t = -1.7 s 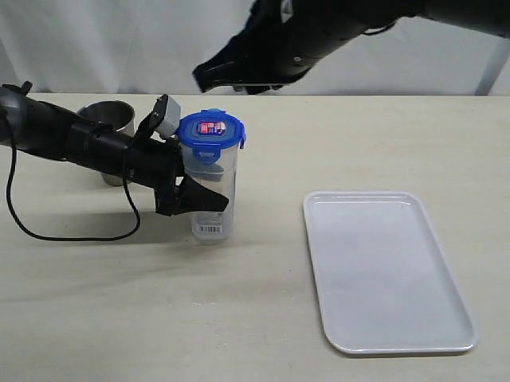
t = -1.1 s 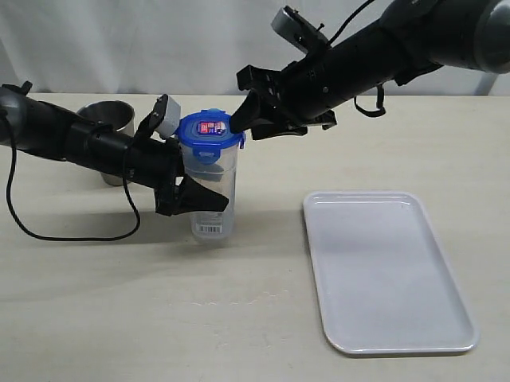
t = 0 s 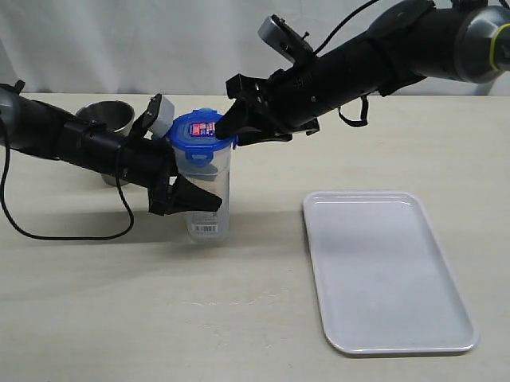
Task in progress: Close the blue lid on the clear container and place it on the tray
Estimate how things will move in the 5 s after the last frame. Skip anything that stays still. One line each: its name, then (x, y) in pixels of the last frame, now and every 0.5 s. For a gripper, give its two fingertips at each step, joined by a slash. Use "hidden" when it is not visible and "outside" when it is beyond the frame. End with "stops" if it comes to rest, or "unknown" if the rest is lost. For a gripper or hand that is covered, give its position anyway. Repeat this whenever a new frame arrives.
clear container with blue lid: (204, 174) (204, 158) (204, 143) (208, 144) (214, 155) (221, 161) (228, 164) (241, 160) (244, 162) (237, 175) (233, 181)
left gripper: (222, 202)/(215, 171) (214, 194)/(210, 157) (206, 186)/(205, 143) (205, 187)/(206, 141) (210, 193)/(211, 148) (218, 198)/(218, 154) (229, 203)/(226, 158) (247, 202)/(243, 159) (256, 199)/(250, 163) (252, 204)/(246, 172) (249, 210)/(242, 178)
right gripper: (217, 136)/(217, 127) (239, 133)/(234, 122) (261, 130)/(252, 118) (272, 148)/(253, 128) (276, 180)/(242, 147) (276, 182)/(235, 141) (273, 162)/(230, 118) (270, 115)/(247, 87) (269, 92)/(259, 75) (251, 124)/(243, 109) (236, 146)/(229, 132)

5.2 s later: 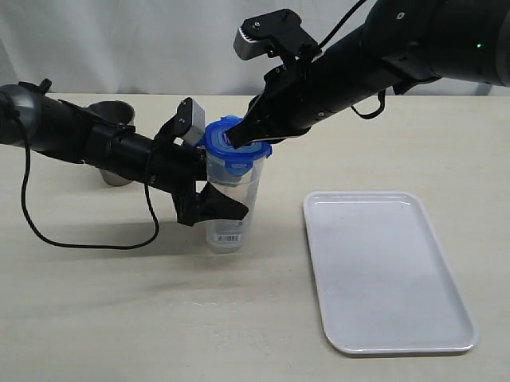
clear container with blue lid: (233, 181) (231, 182) (229, 181) (225, 178) (225, 176) (231, 166) (236, 152) (240, 154) (243, 159) (246, 164) (247, 166)
left gripper: (249, 211)/(241, 178) (244, 202)/(238, 173) (239, 198)/(234, 169) (234, 199)/(229, 168) (232, 204)/(226, 168) (234, 200)/(230, 159) (236, 186)/(233, 144) (238, 190)/(236, 146) (240, 194)/(239, 150) (243, 199)/(242, 154) (244, 201)/(243, 155)
right gripper: (233, 147)/(226, 133) (231, 151)/(224, 137) (235, 147)/(226, 134) (246, 132)/(234, 117) (274, 143)/(241, 118) (309, 172)/(251, 132) (306, 147)/(260, 103) (290, 120)/(261, 70) (286, 139)/(265, 90) (283, 158)/(269, 111) (282, 167)/(272, 123)

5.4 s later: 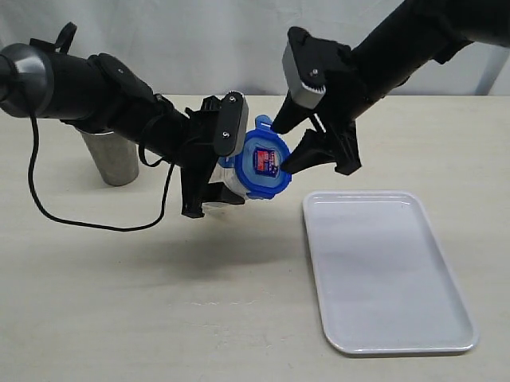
clear container with blue lid: (247, 166) (245, 160) (248, 166) (246, 170) (238, 175) (227, 184) (226, 191) (226, 197) (225, 198) (208, 213) (237, 186)
left gripper: (245, 201)/(243, 155) (242, 195)/(241, 150) (245, 201)/(243, 156) (241, 202)/(241, 158) (236, 205)/(237, 161) (231, 212)/(234, 168) (231, 219)/(234, 173) (231, 226)/(235, 179) (233, 228)/(235, 181) (214, 245)/(224, 198) (247, 218)/(246, 172)
right gripper: (282, 169)/(273, 129) (273, 163)/(264, 127) (275, 145)/(267, 107) (272, 159)/(265, 125) (268, 160)/(262, 135) (265, 167)/(261, 145) (266, 172)/(261, 151) (267, 177)/(261, 157) (263, 181)/(255, 158) (248, 208)/(239, 181) (257, 168)/(250, 140)

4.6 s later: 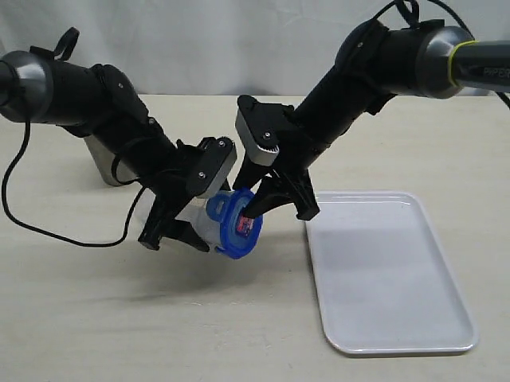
clear container with blue lid: (204, 217) (245, 178) (236, 152) (230, 141) (226, 144) (220, 147) (224, 146) (226, 146) (225, 147) (221, 148) (219, 152)
left gripper: (209, 250)/(222, 203) (257, 210)/(252, 165) (254, 179)/(245, 140) (252, 164)/(240, 128) (251, 167)/(239, 131) (252, 169)/(240, 131) (256, 168)/(243, 132) (258, 169)/(245, 132) (257, 169)/(244, 132) (251, 170)/(239, 134) (248, 175)/(237, 138)
right gripper: (245, 214)/(235, 188) (260, 156)/(254, 128) (242, 108)/(235, 91) (242, 105)/(237, 92) (261, 132)/(253, 119) (267, 137)/(260, 127) (267, 109)/(261, 97) (262, 88)/(258, 74) (248, 116)/(242, 101) (238, 128)/(228, 102) (229, 136)/(215, 118)

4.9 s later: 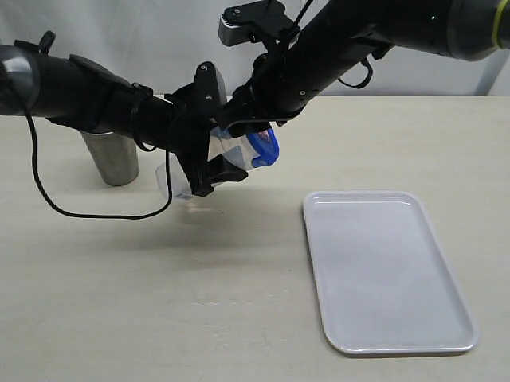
clear container with blue lid: (219, 152) (219, 154) (218, 154) (221, 150) (236, 146) (265, 132) (390, 136) (402, 161) (406, 180) (393, 197) (389, 206)
left gripper: (248, 174)/(237, 138) (248, 176)/(237, 139) (249, 175)/(237, 139) (253, 171)/(241, 135) (265, 167)/(251, 131) (294, 146)/(276, 114) (416, 162)/(392, 124) (427, 185)/(407, 149) (427, 201)/(411, 167) (415, 216)/(400, 182) (411, 224)/(396, 191)
right gripper: (229, 135)/(215, 118) (226, 137)/(213, 120) (224, 141)/(214, 125) (229, 133)/(220, 119) (239, 103)/(229, 91) (300, 66)/(292, 50) (386, 36)/(384, 13) (439, 108)/(437, 88) (456, 135)/(452, 120) (447, 126)/(448, 113) (427, 146)/(428, 133)

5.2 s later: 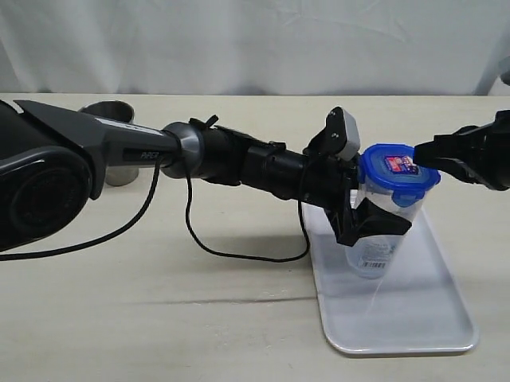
clear container with blue lid: (389, 208) (388, 207) (355, 177) (325, 151) (311, 148) (302, 162) (326, 170) (376, 173) (426, 175) (434, 196) (411, 218)
left gripper: (411, 226)/(396, 193) (408, 228)/(394, 193) (364, 203)/(360, 162) (322, 175)/(337, 133) (302, 168)/(331, 128) (291, 182)/(320, 141) (323, 193)/(341, 151) (385, 200)/(386, 156) (447, 207)/(430, 162) (460, 218)/(440, 181) (431, 240)/(417, 203)
right gripper: (415, 162)/(415, 149) (397, 149)/(397, 135) (458, 77)/(459, 60) (498, 32)/(500, 14) (501, 31)/(503, 12) (499, 32)/(501, 13) outside outside outside outside (504, 51)/(500, 41)

